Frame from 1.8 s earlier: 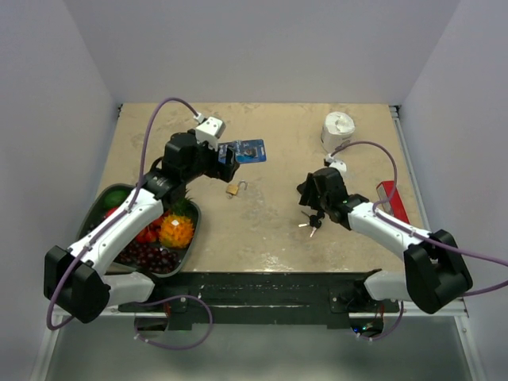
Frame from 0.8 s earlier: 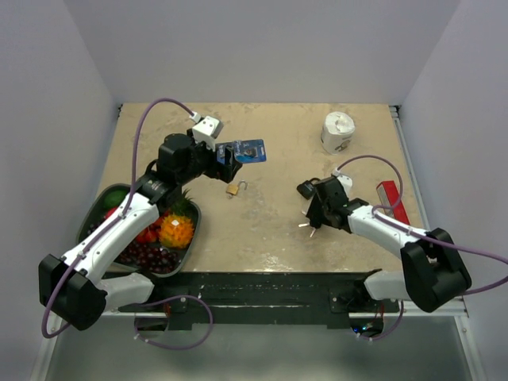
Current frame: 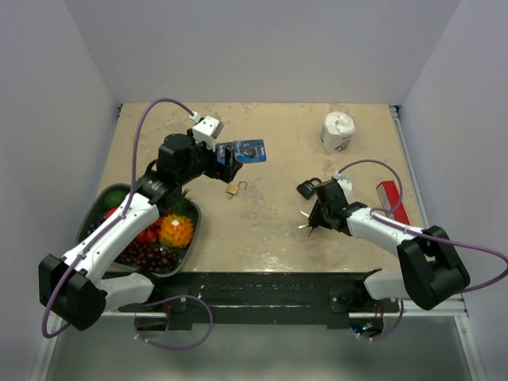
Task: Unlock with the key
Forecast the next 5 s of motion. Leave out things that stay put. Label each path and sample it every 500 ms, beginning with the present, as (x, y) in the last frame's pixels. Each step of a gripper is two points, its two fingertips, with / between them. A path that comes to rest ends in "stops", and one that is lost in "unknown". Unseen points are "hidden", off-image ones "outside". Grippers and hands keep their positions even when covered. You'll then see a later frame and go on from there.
bunch of black-headed keys: (311, 222) (309, 222) (307, 220) (292, 211) (272, 198) (270, 198) (272, 198) (275, 198) (272, 197) (267, 206) (265, 211)
robot's left gripper: (217, 151)/(241, 163) (224, 153)/(246, 168) (243, 165)/(261, 182) (257, 177)/(270, 195) (267, 186)/(273, 206) (268, 194)/(270, 207) (266, 201)/(267, 208) (266, 204)/(266, 204) (259, 195)/(259, 195) (253, 200)/(253, 200) (262, 212)/(262, 212)
robot's right gripper: (312, 217)/(319, 220) (313, 216)/(317, 218) (313, 214)/(313, 214) (296, 207)/(296, 207) (272, 189)/(272, 189) (268, 191)/(268, 191) (269, 190)/(269, 190) (270, 188)/(270, 188) (274, 182)/(274, 182) (267, 185)/(274, 178) (261, 203)/(265, 197)

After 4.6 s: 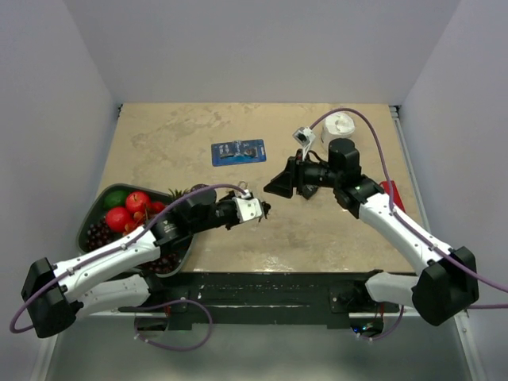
bunch of black-headed keys: (265, 209) (264, 212) (262, 215) (260, 215) (265, 206) (264, 203) (262, 201) (255, 200) stops
robot's left gripper: (255, 205)/(255, 205) (260, 209)/(260, 209) (257, 208)/(257, 208) (255, 205)/(255, 205) (246, 192)/(255, 215) (228, 189)/(245, 206) (244, 183)/(255, 183) (254, 183)/(259, 182) (257, 183)/(257, 183) (252, 178)/(252, 178) (256, 182)/(256, 182)
robot's right gripper: (264, 188)/(271, 182) (261, 206)/(264, 201) (260, 213)/(262, 207) (256, 216)/(257, 214) (259, 209)/(262, 206) (259, 205)/(263, 200) (255, 202)/(260, 197) (249, 200)/(254, 194) (248, 200)/(253, 194) (264, 185)/(273, 176) (258, 202)/(260, 193)

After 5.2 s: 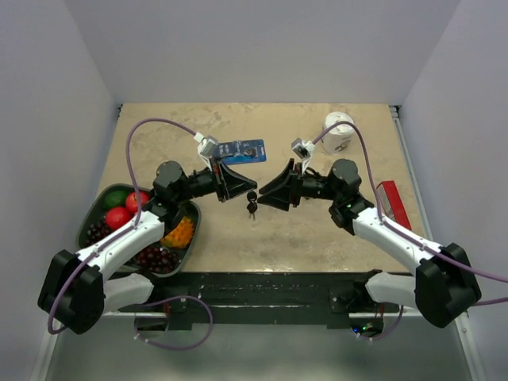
bunch of black-headed keys: (252, 202) (251, 200) (254, 197) (275, 181) (312, 166) (329, 170) (335, 174) (336, 175) (332, 172) (317, 177) (284, 188)
black padlock: (308, 188) (308, 188) (308, 188) (308, 188) (308, 188) hidden (308, 188) (308, 188) (303, 185) (276, 174) (251, 166)
robot's left gripper: (256, 184)/(256, 184) (257, 184)/(257, 184) (257, 184)/(257, 184) (246, 169)/(257, 179) (283, 165)/(301, 180) (305, 184)/(320, 203) (305, 176)/(319, 195) (302, 178)/(314, 194) (303, 180)/(313, 190) (263, 174)/(274, 172) (245, 165)/(256, 160)
robot's right gripper: (258, 199)/(259, 191) (250, 201)/(251, 197) (249, 197)/(249, 197) (274, 171)/(274, 171) (318, 157)/(318, 157) (332, 162)/(332, 162) (337, 165)/(337, 165) (338, 167)/(338, 167) (335, 168)/(335, 168) (323, 171)/(323, 171) (283, 190)/(283, 190)

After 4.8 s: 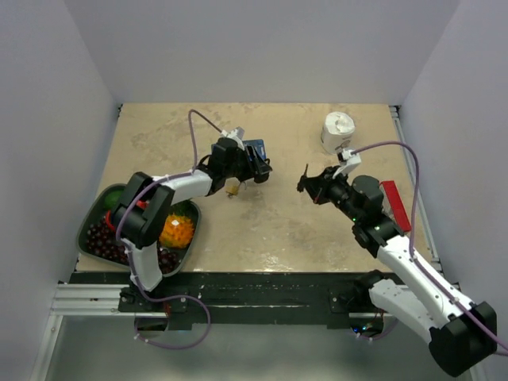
bunch of black-headed keys: (302, 182) (261, 195) (245, 198) (237, 195) (237, 192) (238, 191) (237, 194) (236, 194) (235, 193) (236, 192) (238, 189)
black padlock: (260, 171) (240, 160) (236, 159) (235, 160) (233, 158) (233, 157) (233, 158) (234, 160) stops
robot's left gripper: (259, 172)/(270, 168) (235, 161)/(247, 157) (232, 163)/(244, 159) (230, 163)/(243, 160) (227, 159)/(240, 156) (226, 159)/(240, 156) (226, 160)/(240, 158) (228, 162)/(241, 160) (229, 162)/(243, 161) (230, 162)/(244, 161) (231, 159)/(245, 158)
robot's right gripper: (302, 180)/(302, 180) (259, 196)/(259, 196) (241, 195)/(241, 195) (237, 193)/(237, 193) (234, 192)/(234, 192) (237, 188)/(237, 188) (237, 191)/(237, 191) (235, 190)/(235, 190) (235, 190)/(235, 190) (237, 188)/(237, 188) (238, 184)/(238, 184)

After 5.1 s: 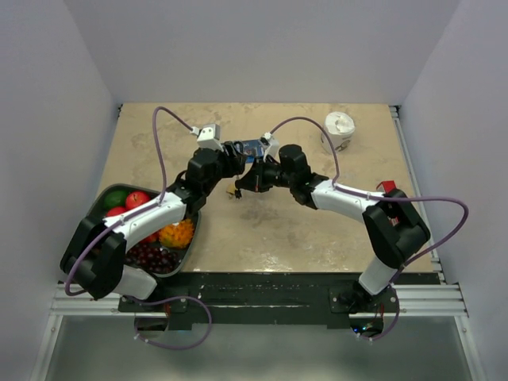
bunch of black-headed keys: (238, 188) (240, 186) (245, 185) (247, 184) (249, 181) (252, 180) (256, 174) (264, 174) (268, 176) (268, 184) (279, 168)
black padlock: (237, 157) (241, 155) (245, 154) (247, 153) (249, 151) (251, 150) (256, 149) (264, 148) (268, 150) (267, 158) (281, 141)
robot's left gripper: (231, 158)/(246, 156) (235, 155)/(250, 154) (239, 154)/(254, 154) (240, 153)/(255, 154) (243, 151)/(258, 152) (246, 150)/(261, 151) (251, 150)/(266, 151) (258, 150)/(272, 152) (267, 151)/(279, 154) (264, 162)/(273, 167) (275, 187)/(276, 188)
robot's right gripper: (238, 183)/(238, 183) (242, 180)/(242, 180) (246, 180)/(246, 180) (248, 178)/(248, 178) (250, 175)/(250, 175) (253, 172)/(253, 172) (257, 166)/(257, 166) (262, 166)/(262, 166) (270, 168)/(270, 168) (268, 178)/(268, 178) (280, 159)/(280, 159)

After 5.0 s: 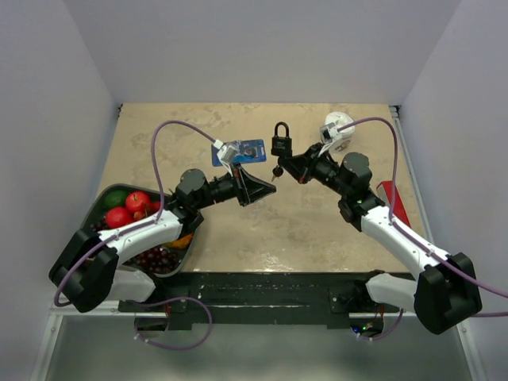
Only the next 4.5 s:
bunch of black-headed keys: (279, 167) (281, 171) (276, 174) (276, 176) (276, 179) (272, 185) (272, 186) (267, 183) (257, 196) (257, 221)
black padlock: (281, 141) (283, 144) (277, 149) (275, 152) (275, 155) (271, 158) (270, 157) (255, 159) (249, 173) (246, 193)
robot's left gripper: (275, 187)/(275, 188) (265, 160)/(282, 166) (268, 151)/(289, 157) (274, 153)/(288, 156) (276, 158)/(289, 161) (275, 160)/(286, 165) (276, 161)/(286, 167) (269, 163)/(279, 167) (255, 171)/(265, 177) (266, 200)/(261, 212)
robot's right gripper: (280, 160)/(280, 160) (281, 162)/(281, 162) (276, 167)/(276, 167) (275, 169)/(275, 169) (276, 173)/(276, 173) (272, 176)/(272, 176) (271, 177)/(271, 177) (274, 177)/(277, 175) (278, 179)/(286, 170) (272, 172)/(276, 156)

